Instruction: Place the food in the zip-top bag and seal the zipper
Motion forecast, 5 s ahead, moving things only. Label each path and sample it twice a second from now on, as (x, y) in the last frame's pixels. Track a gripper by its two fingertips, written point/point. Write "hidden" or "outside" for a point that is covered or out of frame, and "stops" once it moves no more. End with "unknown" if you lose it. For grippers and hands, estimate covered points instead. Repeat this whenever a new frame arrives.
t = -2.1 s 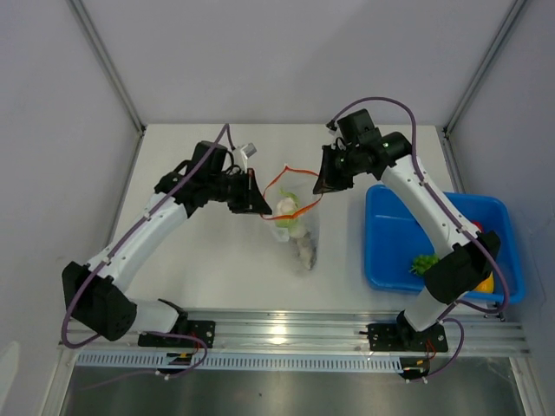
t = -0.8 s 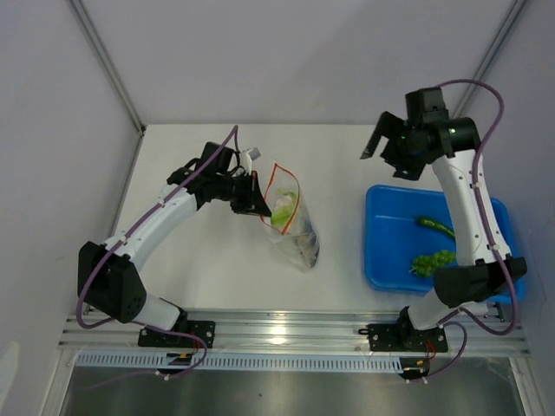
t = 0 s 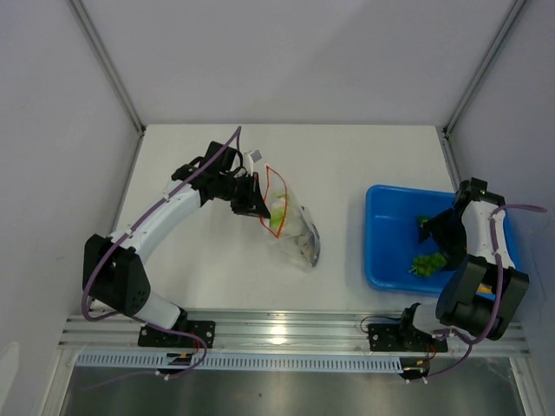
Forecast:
green grape bunch: (433, 263) (433, 263) (430, 257) (403, 223) (360, 168) (307, 145) (284, 163) (285, 182) (299, 221) (299, 229) (298, 231)
white cauliflower with green leaves: (280, 213) (278, 213) (279, 211) (281, 209) (283, 205) (285, 202) (286, 203) stops
grey toy fish: (308, 239) (308, 237) (309, 237) (305, 240) (297, 246) (294, 246) stops
robot's left gripper: (270, 216)/(270, 216) (268, 214)/(268, 214) (270, 212)/(270, 212) (271, 209)/(271, 209) (272, 204)/(272, 204) (275, 199)/(275, 199) stops
robot's right gripper: (422, 244)/(442, 270) (419, 254)/(438, 277) (422, 260)/(428, 269) (420, 219)/(426, 226) (364, 172)/(370, 175) (302, 152)/(305, 154) (281, 166)/(284, 168) (287, 190)/(291, 190) (282, 198)/(300, 199) (303, 181)/(323, 184) (387, 181)/(409, 194)

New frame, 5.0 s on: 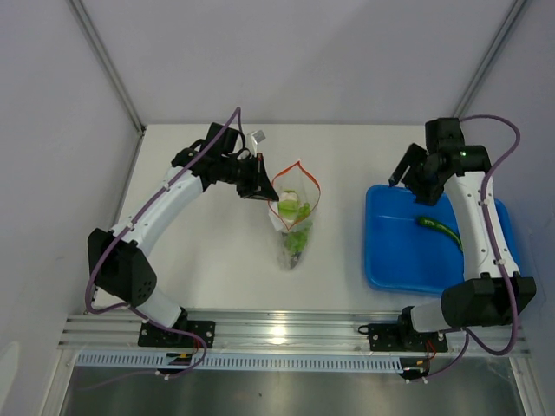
yellow mango: hidden hidden (483, 277) (483, 277) hidden hidden (460, 245) (434, 222) (358, 192) (299, 186) (284, 187)
robot's left gripper: (279, 199)/(279, 199) (279, 199)/(279, 199) (276, 212)/(276, 212) (275, 211)/(275, 211) (274, 211)/(274, 211) (272, 213)/(272, 213) (273, 214)/(273, 214) (274, 213)/(274, 213) (273, 211)/(273, 211) stops
robot's right gripper: (392, 186)/(414, 199) (428, 231)/(455, 241) (458, 244)/(485, 253) (462, 251)/(488, 258) (467, 263)/(492, 269) (471, 271)/(491, 276) (458, 257)/(479, 261) (435, 208)/(457, 212) (343, 179)/(362, 173) (282, 182)/(297, 172) (272, 186)/(286, 175)

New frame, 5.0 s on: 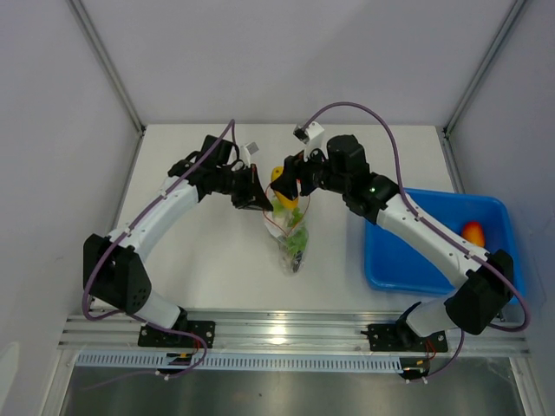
yellow mango: (284, 187) (286, 193) (286, 202) (286, 213) (286, 214) (284, 215) (281, 215) (279, 217) stops
green chili pepper: hidden (441, 231) hidden hidden (441, 231) (441, 231) (441, 229) (441, 225) (440, 224) (438, 219) (437, 215)
blue plastic bin: (443, 244) (443, 244) (443, 244) (443, 244) (443, 244) (443, 244) (443, 242) (443, 239) (444, 237) (445, 232) (445, 229)
robot's left gripper: (272, 209)/(272, 209) (273, 206)/(273, 206) (272, 205)/(272, 205) (272, 205)/(272, 205) (272, 205)/(272, 205) (271, 208)/(271, 208) (267, 209)/(267, 209) (262, 207)/(262, 207) (263, 208)/(263, 208) (261, 213)/(261, 213) (262, 214)/(262, 214)
robot's right gripper: (272, 185)/(286, 174) (273, 191)/(287, 181) (271, 192)/(294, 178) (317, 160)/(351, 154) (418, 188)/(452, 195) (452, 224)/(483, 231) (461, 242)/(489, 247) (463, 238)/(488, 242) (464, 237)/(487, 240) (464, 231)/(480, 234) (459, 228)/(467, 229)

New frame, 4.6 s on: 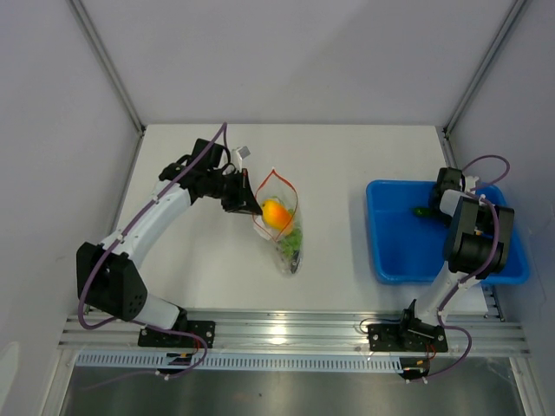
green chili pepper: (438, 218) (436, 214) (435, 210) (435, 210) (435, 210) (435, 207) (434, 206) (433, 206) (433, 205) hidden hidden
robot's left gripper: (262, 213)/(262, 213) (262, 215)/(262, 215) (261, 219)/(261, 219) (261, 220)/(261, 220) (261, 222)/(261, 222) (260, 223)/(260, 223) (261, 223)/(261, 223) (260, 225)/(260, 225) (261, 224)/(261, 224) (262, 221)/(262, 221) (263, 213)/(263, 213)
robot's right gripper: (466, 231)/(476, 233) (448, 222)/(462, 224) (443, 212)/(466, 216) (450, 202)/(475, 207) (455, 207)/(480, 212) (451, 214)/(481, 221) (456, 212)/(481, 219) (460, 216)/(476, 220) (462, 203)/(478, 209) (393, 158)/(410, 162) (279, 185)/(289, 184)

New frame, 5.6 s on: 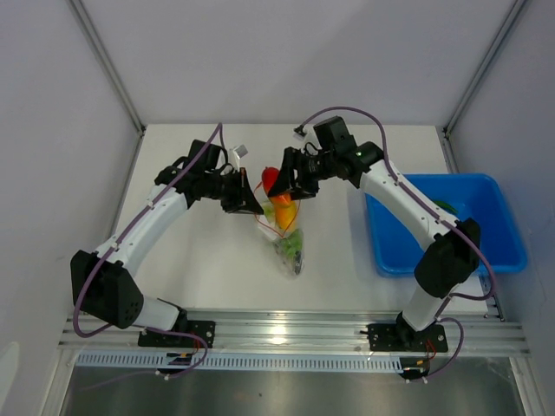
clear zip-top bag with orange zipper: (281, 223) (280, 224) (280, 224) (280, 223) (279, 216) (280, 210) (283, 219) stops
yellow mango: (284, 211) (285, 211) (285, 210) (285, 210) (285, 207) (291, 209) (295, 220) stops
red-orange mango: (276, 186) (270, 204) (266, 205) (266, 205) (268, 209) (277, 226) (280, 237) (276, 236) stops
white cauliflower with green leaves: (271, 213) (271, 213) (271, 213) (271, 213) (272, 205) (274, 199) (275, 210) stops
grey toy fish: (296, 257) (296, 257) (296, 257) (296, 257) (293, 250) (297, 242) (301, 252) (295, 256) stops
robot's right gripper: (270, 196)/(282, 200) (261, 199)/(286, 203) (274, 181)/(298, 180) (284, 191)/(300, 189) (295, 193)/(295, 193) (294, 191)/(294, 191) (289, 192)/(295, 191) (314, 156)/(343, 156) (403, 167)/(421, 188) (419, 195)/(430, 213) (420, 204)/(429, 222)

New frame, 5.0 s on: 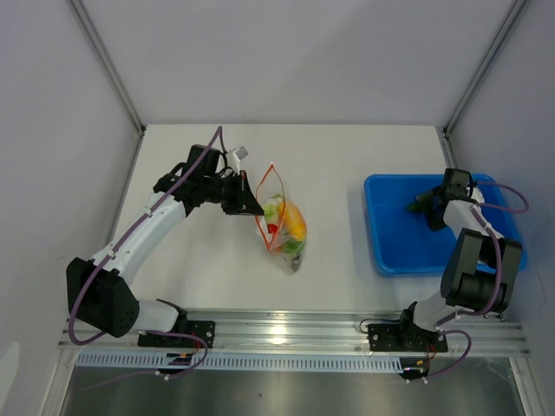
green chili pepper: (433, 205) (434, 204) (435, 203) (437, 205) (402, 195) (355, 181) (309, 166) (276, 195) (274, 201) (274, 209) (272, 216)
robot's left gripper: (263, 213)/(263, 213) (262, 215)/(262, 215) (261, 218)/(261, 218) (259, 219)/(259, 219) (258, 223)/(258, 223) (260, 224)/(260, 224) (261, 219)/(261, 219) stops
robot's right gripper: (420, 204)/(429, 222) (418, 201)/(427, 218) (419, 198)/(428, 216) (423, 207)/(428, 216) (420, 218)/(425, 225) (396, 189)/(403, 195) (303, 177)/(308, 177) (274, 203)/(276, 205) (271, 201)/(276, 204) (267, 203)/(274, 206) (258, 193)/(281, 201)

